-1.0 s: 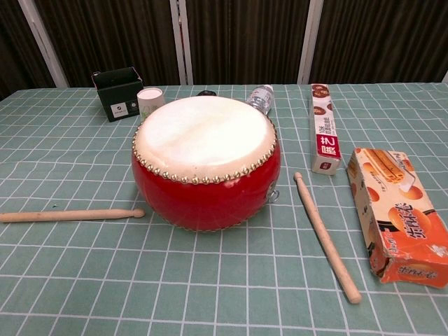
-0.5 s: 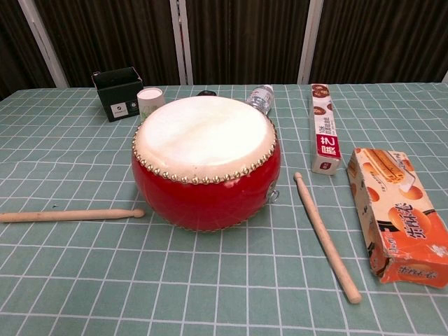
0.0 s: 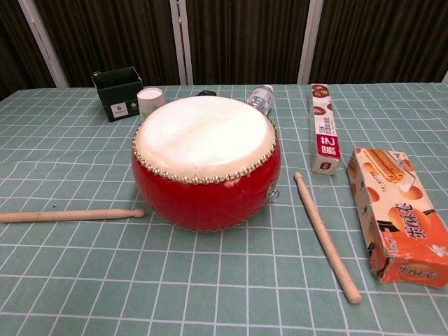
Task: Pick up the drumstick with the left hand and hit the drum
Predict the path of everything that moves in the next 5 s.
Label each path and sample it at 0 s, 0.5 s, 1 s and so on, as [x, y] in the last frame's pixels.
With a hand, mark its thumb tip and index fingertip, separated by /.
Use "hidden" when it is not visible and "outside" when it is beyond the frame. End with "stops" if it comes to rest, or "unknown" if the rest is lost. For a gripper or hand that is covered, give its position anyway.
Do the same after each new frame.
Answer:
wooden drumstick: [71, 215] [71, 215] [71, 215] [71, 215] [71, 215] [71, 215] [72, 216] [70, 219] [74, 186] [79, 117] [128, 69]
left robot hand: outside outside outside [4, 191]/[6, 174] [23, 207]/[31, 193] [39, 219]/[44, 209] [43, 222]/[48, 212] [44, 223]/[47, 214] [38, 186]/[41, 176] [39, 123]/[41, 109] [89, 85]/[90, 69]

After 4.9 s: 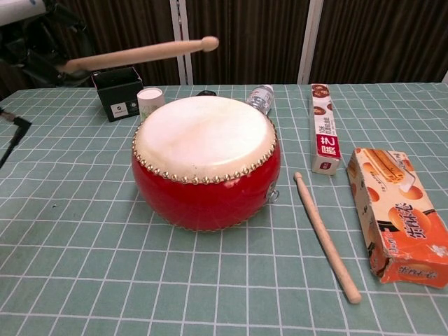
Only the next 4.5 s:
wooden drumstick: [130, 56] [120, 123] [132, 46] [137, 36] [91, 131] [87, 111] [81, 189] [94, 212] [103, 229] [105, 232]
left robot hand: [89, 74]/[90, 57] [89, 130]/[90, 118] [96, 64]/[94, 44] [100, 55]/[97, 35] [61, 139]/[62, 127] [50, 118]/[53, 102] [45, 187]/[48, 177] [59, 208]/[62, 199] [53, 232]/[75, 197] [46, 138]/[16, 95]

